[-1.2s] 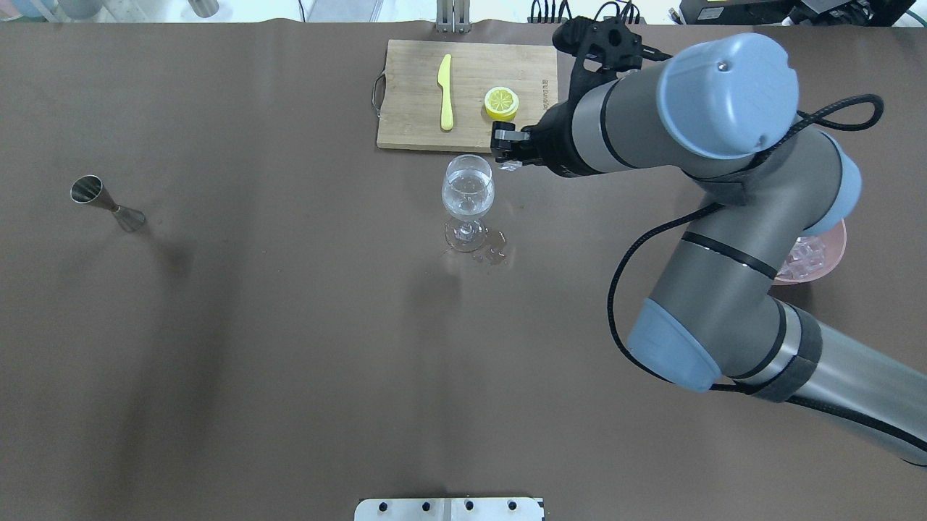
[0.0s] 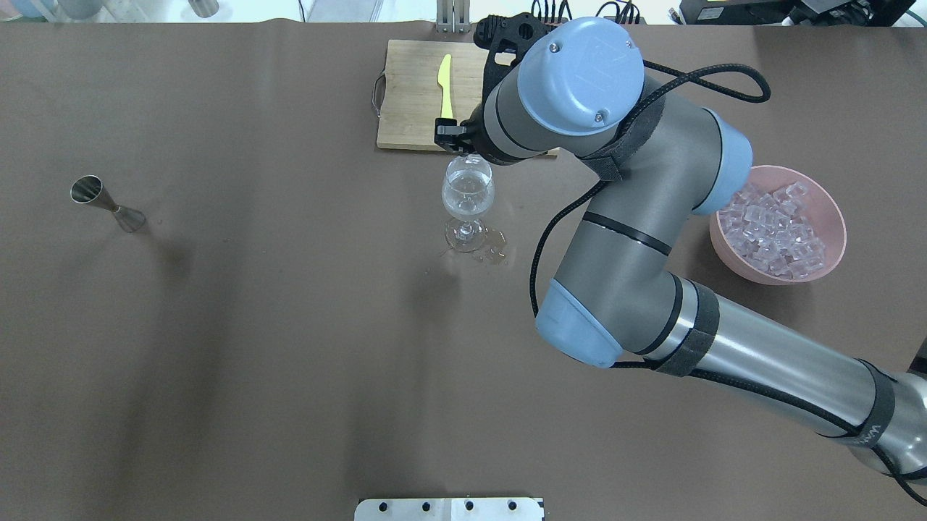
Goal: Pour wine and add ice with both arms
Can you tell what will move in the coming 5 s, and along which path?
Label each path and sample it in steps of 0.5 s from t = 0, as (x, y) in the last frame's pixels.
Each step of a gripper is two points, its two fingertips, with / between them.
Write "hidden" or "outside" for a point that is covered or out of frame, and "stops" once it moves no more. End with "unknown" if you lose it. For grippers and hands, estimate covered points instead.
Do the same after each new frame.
clear ice cube: (465, 159) (464, 169) (463, 176) (463, 184) stops
robot's right gripper: (465, 148)/(482, 150) (466, 158)/(483, 160) (460, 169)/(476, 171) (453, 169)/(476, 171) (449, 162)/(483, 166) (498, 138)/(557, 150) (655, 134)/(718, 130) (867, 156)/outside outside outside outside

